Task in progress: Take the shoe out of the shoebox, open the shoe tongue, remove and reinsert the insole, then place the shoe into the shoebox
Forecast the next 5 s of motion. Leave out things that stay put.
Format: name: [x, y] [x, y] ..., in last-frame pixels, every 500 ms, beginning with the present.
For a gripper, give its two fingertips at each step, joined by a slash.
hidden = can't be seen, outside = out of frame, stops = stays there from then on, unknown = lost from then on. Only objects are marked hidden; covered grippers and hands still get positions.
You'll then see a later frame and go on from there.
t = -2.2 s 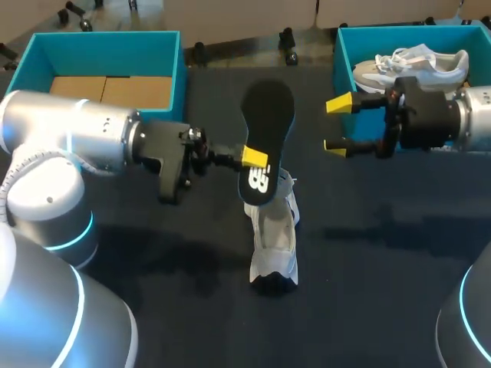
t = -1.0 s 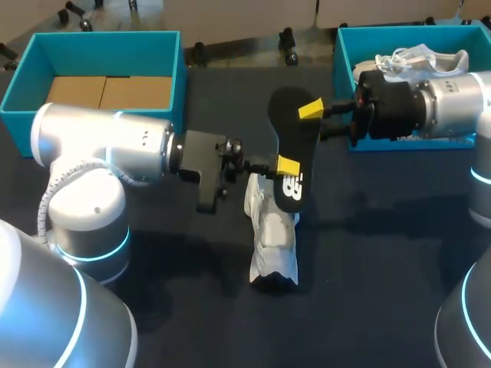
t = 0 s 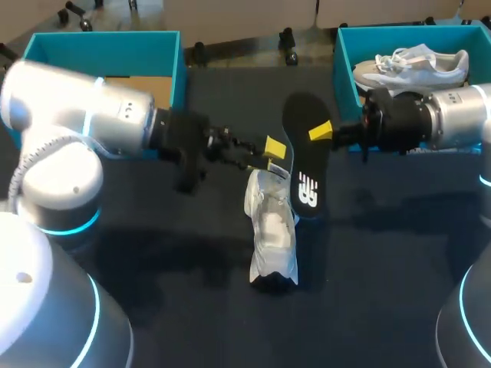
black insole with white logo: [308, 154] [310, 161] [312, 168] [315, 173] [317, 174] [317, 178] [317, 177] [316, 175] stops
robot's left gripper: [282, 152]/[268, 164] [287, 130]/[257, 144] [307, 113]/[266, 126] [315, 111]/[268, 119] [320, 98]/[270, 117] [331, 103]/[280, 118] [333, 105]/[283, 117] [334, 102]/[284, 113] [330, 94]/[278, 109] [308, 87]/[259, 111] [286, 79]/[245, 112]
robot's right gripper: [310, 139]/[310, 141] [309, 149]/[309, 150] [309, 155]/[309, 157] [316, 156]/[316, 158] [318, 158]/[318, 159] [318, 160]/[318, 162] [317, 160]/[318, 161] [317, 158]/[317, 160] stops

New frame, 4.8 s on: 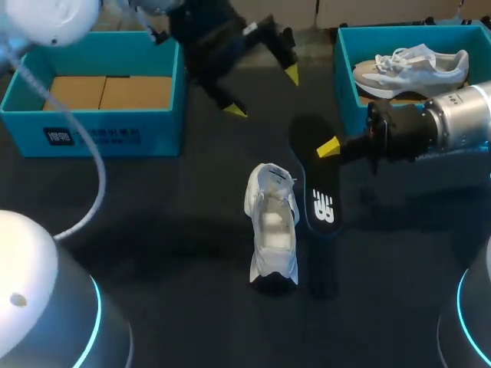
black insole with white logo: [318, 174] [320, 171] [321, 167] [314, 158] [299, 155] [284, 156] [277, 158] [278, 160] [271, 163] [262, 166] [257, 168]
robot's left gripper: [293, 82]/[248, 111] [278, 79]/[244, 115] [269, 89]/[245, 127] [257, 105]/[240, 141] [266, 113]/[256, 152] [275, 115]/[270, 140] [279, 121]/[277, 135] [278, 127]/[277, 130] [279, 131]/[279, 134] [268, 136]/[267, 139] [260, 141]/[260, 144]
robot's right gripper: [319, 156]/[319, 158] [322, 156]/[322, 157] [324, 150]/[324, 151] [322, 138]/[322, 140] [299, 136]/[299, 138] [283, 139]/[283, 141] [279, 140]/[279, 142] [280, 140]/[280, 142] [290, 135]/[294, 154] [323, 142]/[336, 163] [336, 146]/[353, 158]

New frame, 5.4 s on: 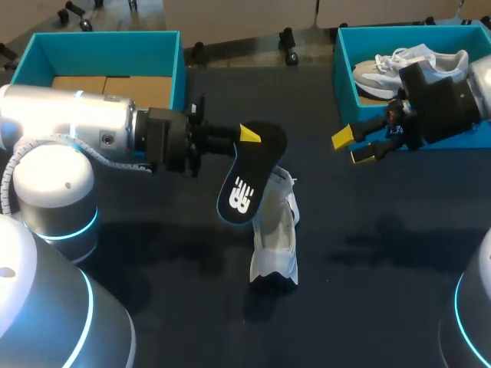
black insole with white logo: [252, 170] [250, 170] [248, 169] [237, 172] [226, 183] [228, 190] [234, 197] [238, 203] [238, 213] [238, 224] [239, 226]
robot's left gripper: [259, 141]/[259, 144] [259, 141]/[259, 144] [257, 143]/[257, 146] [246, 145]/[245, 148] [233, 162]/[233, 165] [236, 176]/[236, 179] [242, 182]/[242, 185] [248, 187]/[248, 190] [248, 201]/[248, 204] [248, 216]/[248, 219] [249, 216]/[249, 219]
robot's right gripper: [335, 146]/[352, 158] [334, 146]/[351, 158] [327, 161]/[344, 156] [322, 160]/[336, 151] [320, 186]/[329, 159] [320, 184]/[328, 156] [323, 211]/[324, 171] [317, 225]/[316, 186] [314, 231]/[314, 192] stops

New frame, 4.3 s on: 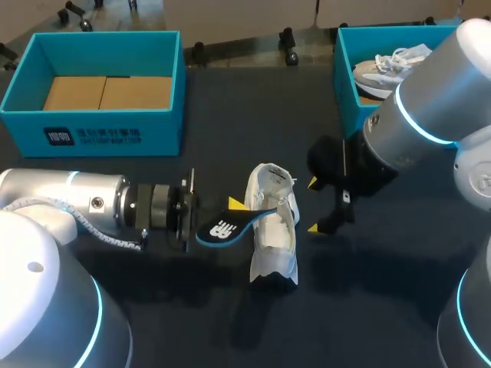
black insole with white logo: [238, 224] [239, 225] [240, 227] [241, 228] [256, 234] [270, 240] [274, 240] stops
robot's left gripper: [249, 212]/[249, 215] [249, 216]/[249, 219] [249, 216]/[249, 219] [251, 218]/[250, 221] [266, 228]/[266, 231] [280, 231]/[280, 234] [280, 230]/[280, 233] [277, 229]/[276, 232] [274, 226]/[274, 229] [275, 224]/[275, 226] [275, 211]/[274, 229]

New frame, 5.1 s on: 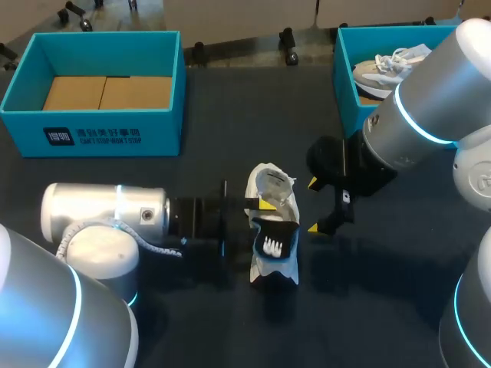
black insole with white logo: [275, 233] [274, 229] [274, 229] [275, 227] [275, 225] [274, 224] [275, 221] [273, 217] stops
robot's left gripper: [275, 211]/[275, 229] [270, 225]/[270, 228] [269, 224]/[268, 227] [274, 215]/[273, 226] [272, 228]/[272, 231] [273, 227]/[273, 230] [277, 219]/[276, 230] [273, 229]/[273, 232] [276, 224]/[276, 227] [279, 216]/[277, 231] [275, 233]/[274, 235]

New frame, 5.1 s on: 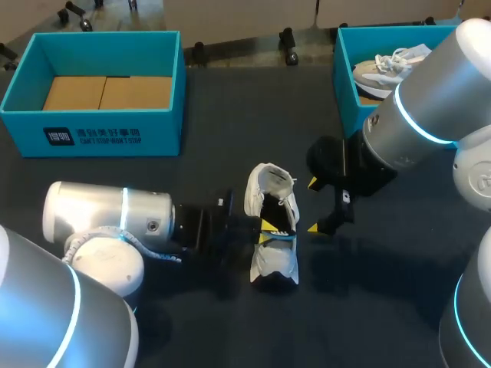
robot's left gripper: [276, 231]/[275, 233] [280, 219]/[278, 231] [275, 230]/[275, 232] [277, 227]/[277, 230] [274, 227]/[273, 233] [273, 235]/[273, 237] [272, 210]/[266, 238] [258, 209]/[250, 234] [238, 228]/[238, 229] [232, 223]/[232, 224] [232, 225]/[232, 226]

